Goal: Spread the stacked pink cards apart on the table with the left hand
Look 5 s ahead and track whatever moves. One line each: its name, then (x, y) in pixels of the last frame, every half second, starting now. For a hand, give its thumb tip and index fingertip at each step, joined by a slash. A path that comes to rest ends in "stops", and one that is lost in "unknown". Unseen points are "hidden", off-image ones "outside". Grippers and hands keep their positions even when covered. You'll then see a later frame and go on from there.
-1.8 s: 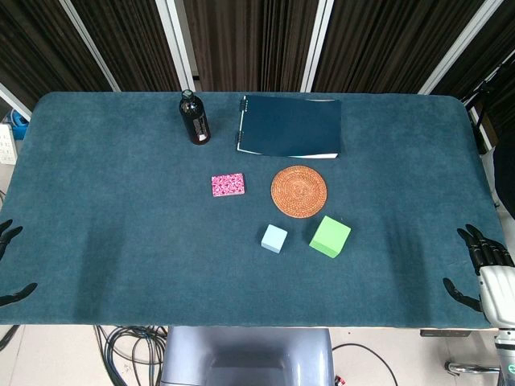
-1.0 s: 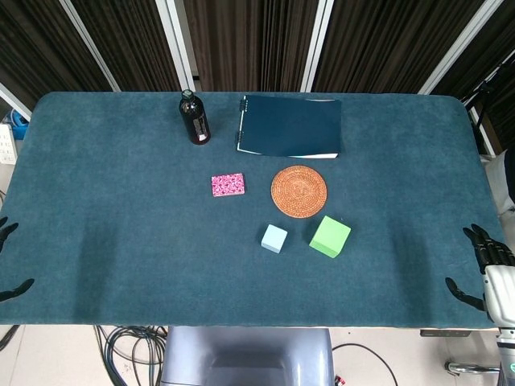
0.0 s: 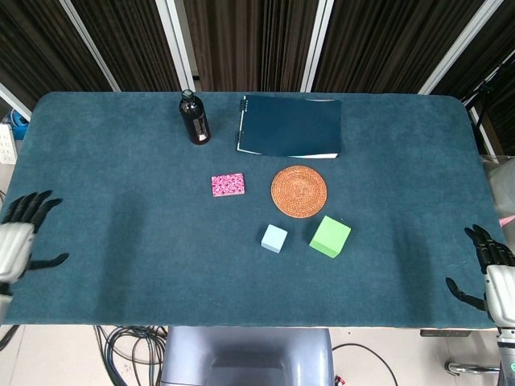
left robot hand: (68, 255)/(62, 200) (139, 224)/(136, 179) (201, 199)/(201, 163) (225, 200)/(226, 169) (227, 200)/(228, 171) stops

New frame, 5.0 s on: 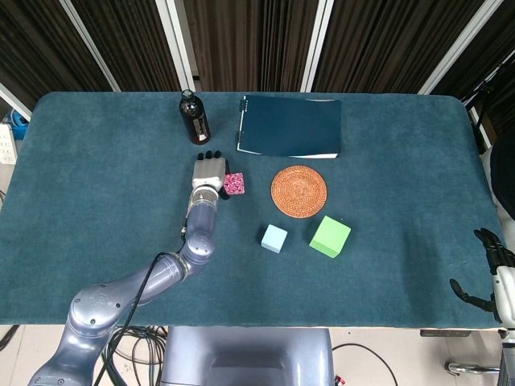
pink patterned card: (228, 183) (229, 183) (227, 186) (222, 194) (213, 204) (215, 213) (218, 220) stops
pink patterned card: (228, 184) (229, 183) (227, 186) (222, 194) (213, 204) (215, 214) (218, 220) stops
left robot hand: (229, 197)/(229, 172) (230, 196)/(230, 171) (227, 200)/(228, 175) (221, 208)/(223, 183) (212, 219)/(214, 193) (214, 228)/(217, 202) (217, 235)/(220, 209) stops

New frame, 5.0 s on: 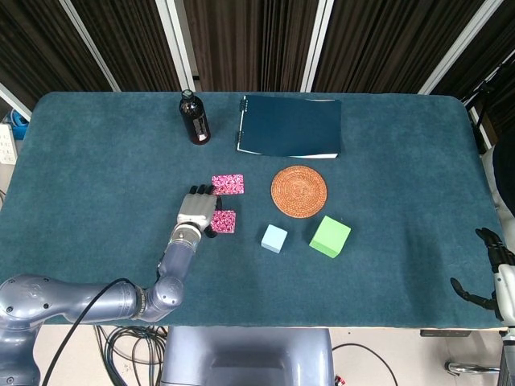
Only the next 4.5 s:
pink patterned card: (218, 221) (218, 221) (219, 221) (219, 220) (216, 218) (208, 211) (192, 199) (185, 198) stops
left robot hand: (216, 236)/(220, 210) (216, 236)/(220, 210) (216, 235)/(220, 209) (215, 235)/(220, 208) (212, 233)/(217, 206) (204, 227)/(209, 200) (190, 213)/(193, 188) (183, 211)/(186, 187) (181, 215)/(188, 175) (173, 207)/(184, 158)

